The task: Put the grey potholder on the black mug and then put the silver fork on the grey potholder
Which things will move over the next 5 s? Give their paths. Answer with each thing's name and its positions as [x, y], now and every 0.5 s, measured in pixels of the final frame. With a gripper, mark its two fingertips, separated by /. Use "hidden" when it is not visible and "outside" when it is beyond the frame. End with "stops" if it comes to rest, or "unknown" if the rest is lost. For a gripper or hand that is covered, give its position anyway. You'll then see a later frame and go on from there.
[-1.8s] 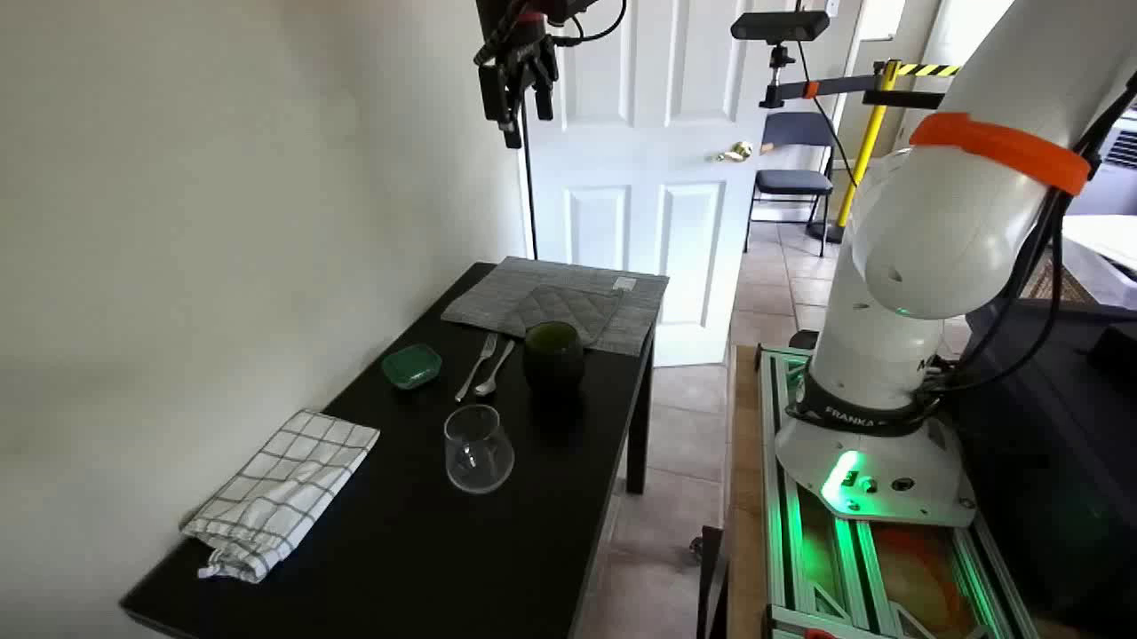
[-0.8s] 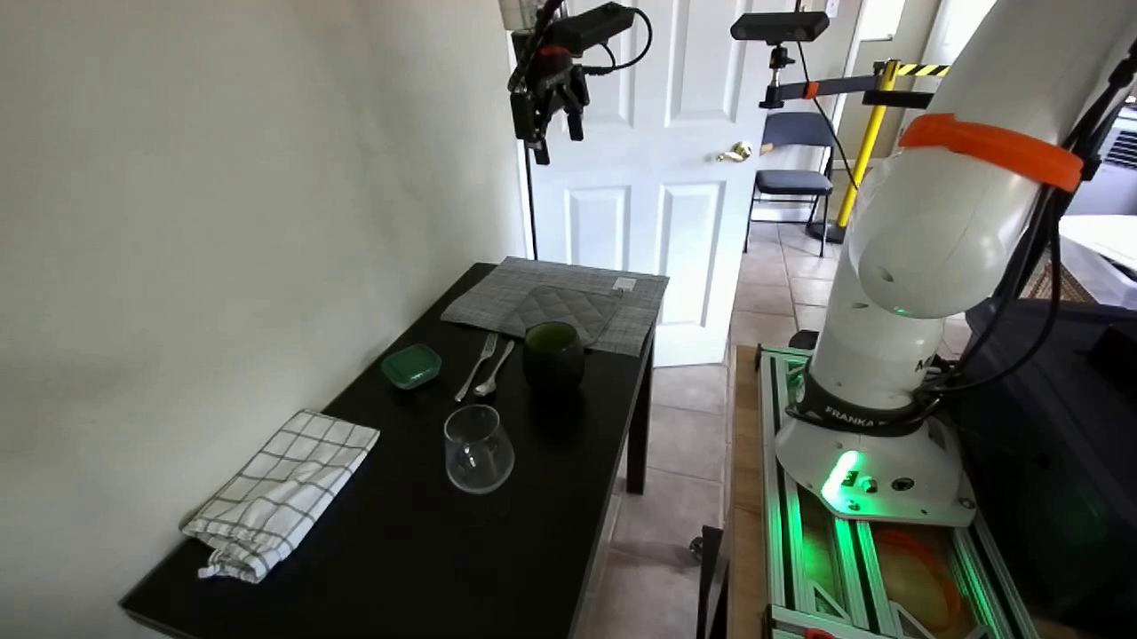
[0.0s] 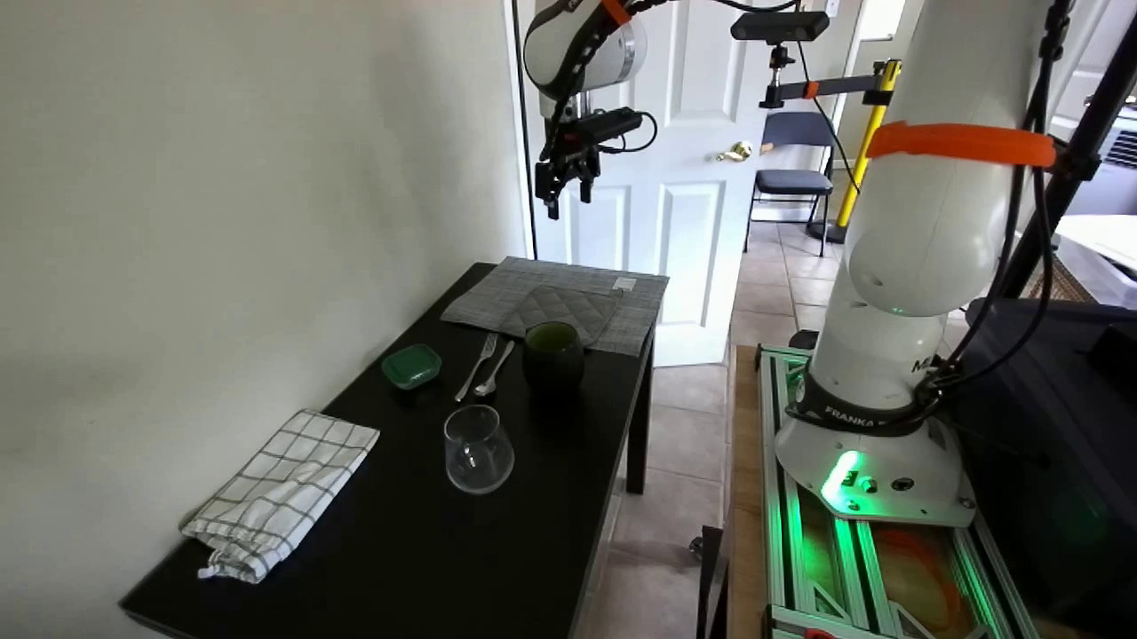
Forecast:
grey quilted potholder: [561, 314] [561, 314] [561, 314] [561, 314] [561, 314] [560, 315] [558, 316] [555, 316] [542, 315] [514, 304] [504, 284]
gripper: [585, 202]/[556, 218] [583, 209]/[554, 224] [588, 229]/[568, 240] [590, 252]/[575, 265] [586, 269]/[572, 282] [581, 283]/[568, 295] [577, 291]/[570, 298] [573, 292]/[572, 293] [560, 286]/[559, 287] [530, 259]/[528, 260] [518, 237]/[516, 237]

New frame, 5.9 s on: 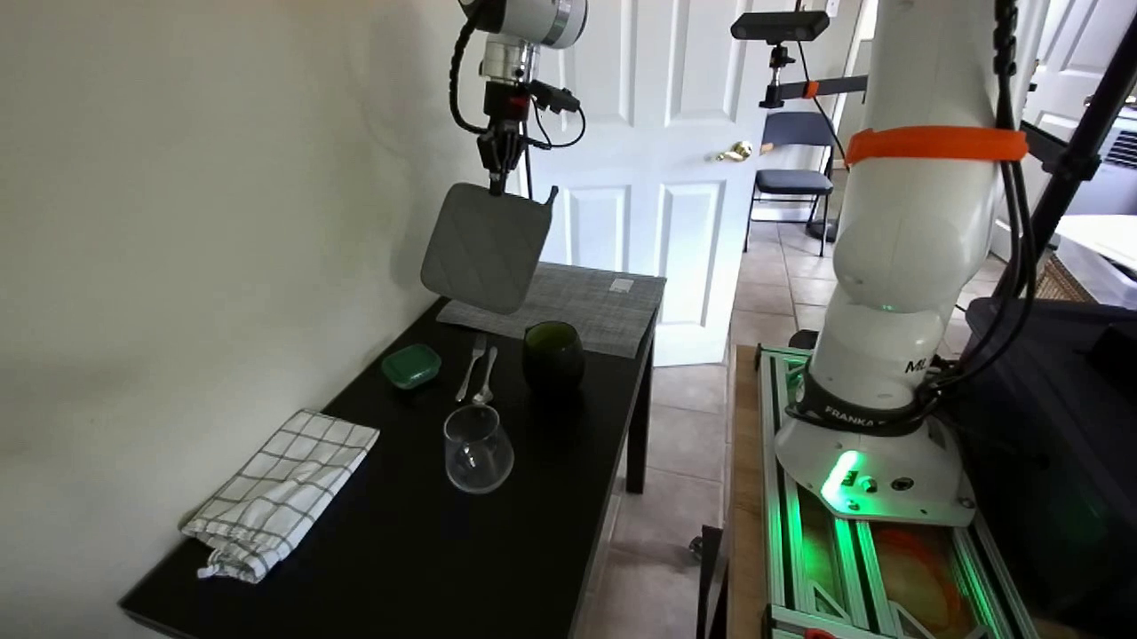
grey quilted potholder: [485, 249] [493, 271] [528, 308] [542, 325] stops
gripper: [499, 194]/[497, 195] [507, 212]/[506, 212] [539, 251]/[538, 250] [554, 276]/[553, 276] [560, 287]/[559, 287] [557, 294]/[556, 294] [561, 294]/[554, 294] [549, 271]/[536, 274] [520, 254]/[506, 259] [496, 275]/[482, 279] [489, 308]/[475, 310]

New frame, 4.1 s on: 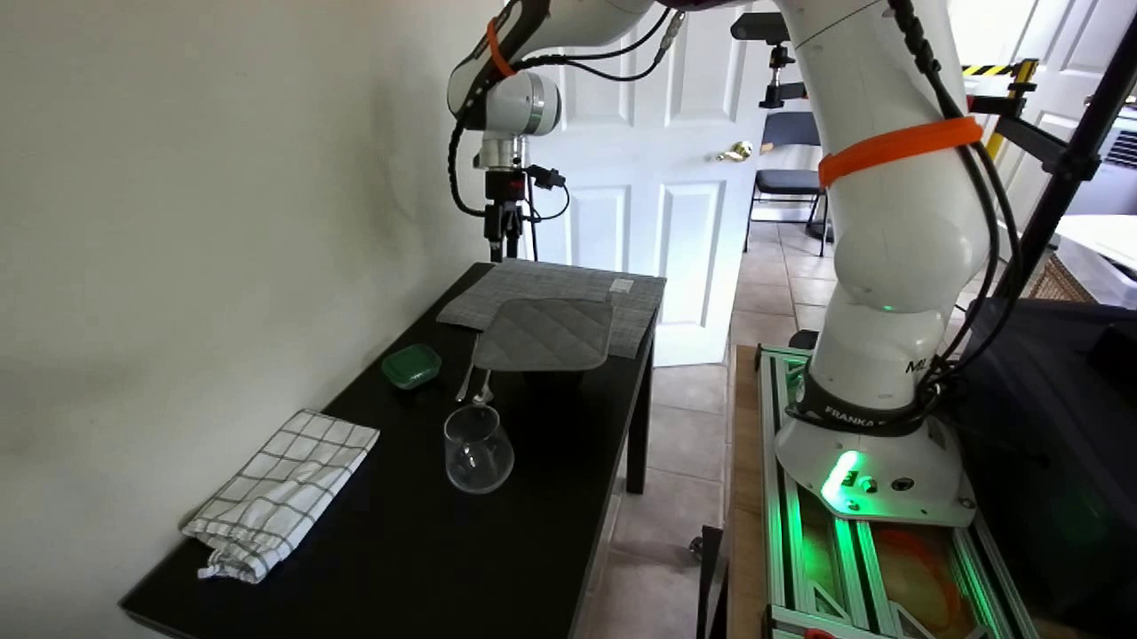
gripper: [513, 258]/[499, 263] [492, 284]/[477, 287] [490, 315]/[475, 317] [484, 326]/[471, 327] [482, 329]/[466, 330] [481, 337]/[473, 338] [483, 338]/[483, 338] [482, 329]/[482, 329] [508, 298]/[507, 298] [527, 288]/[514, 290] [520, 298]/[486, 301]

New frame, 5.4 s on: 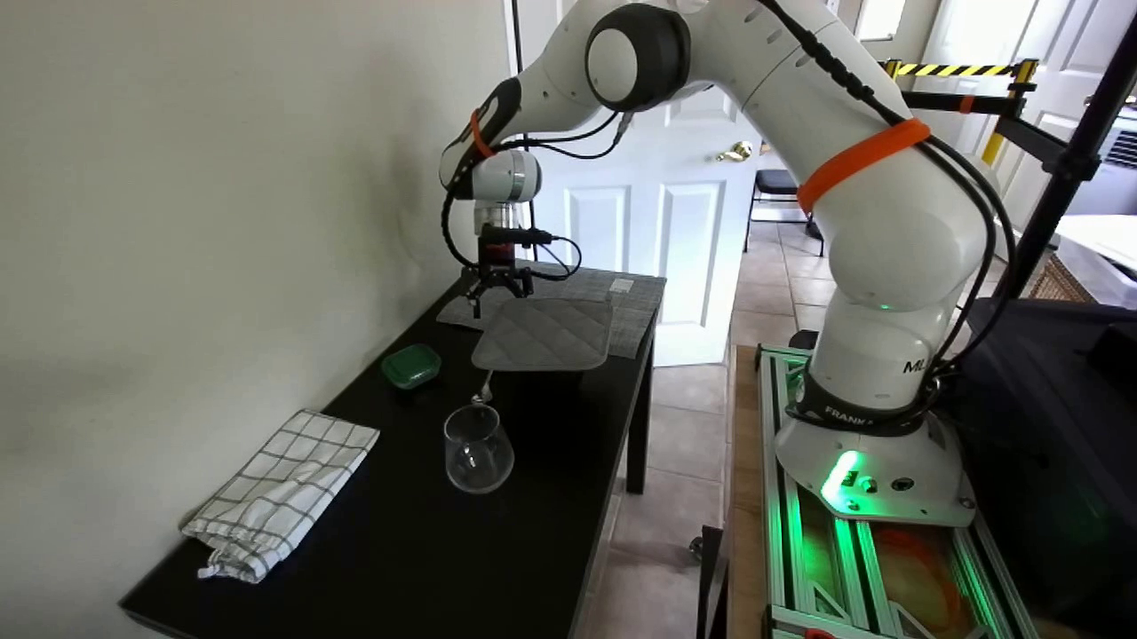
silver fork: hidden hidden hidden [496, 328] [497, 306] [501, 272] [502, 259] [507, 270] [524, 287] [541, 304] [551, 316]
gripper: [519, 316]/[482, 319] [515, 330]/[491, 332] [509, 331]/[497, 332] [505, 328]/[502, 329] [500, 303]/[497, 303] [502, 262]/[499, 262] [503, 247]/[500, 247] [510, 278]/[508, 279] [538, 299]/[536, 301] [544, 309]/[543, 310] [549, 313]/[548, 314]

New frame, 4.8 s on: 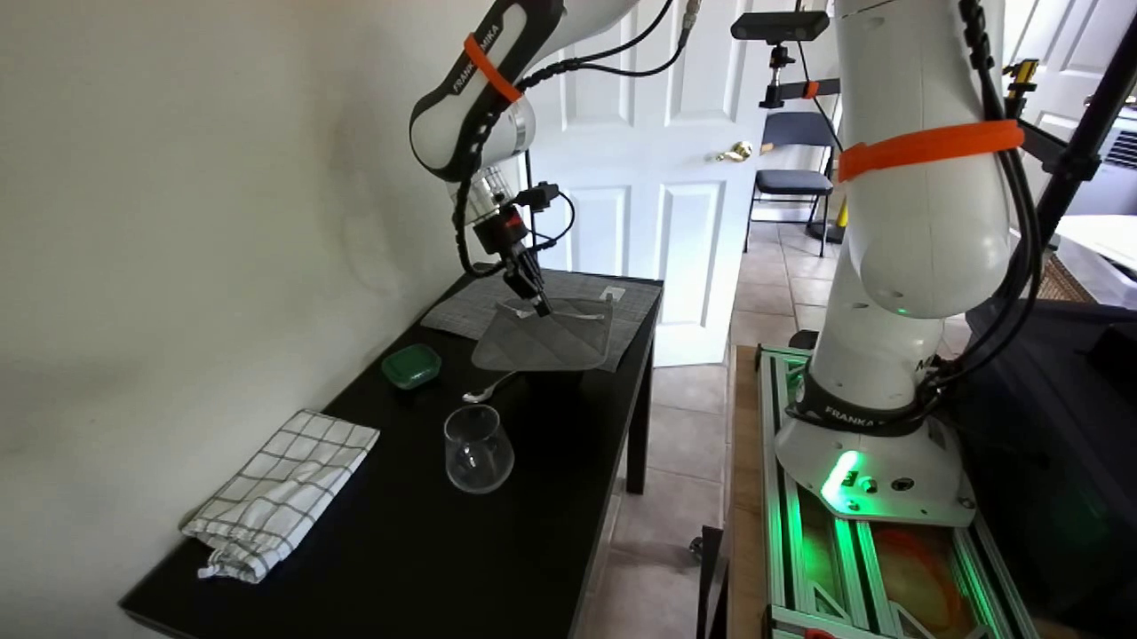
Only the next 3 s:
gripper: [548, 312]/[548, 313] [548, 316]/[547, 317] [548, 316]/[546, 323] [538, 297]/[532, 313] [510, 272]/[506, 294] [500, 274]/[495, 301] [477, 233]/[465, 262]

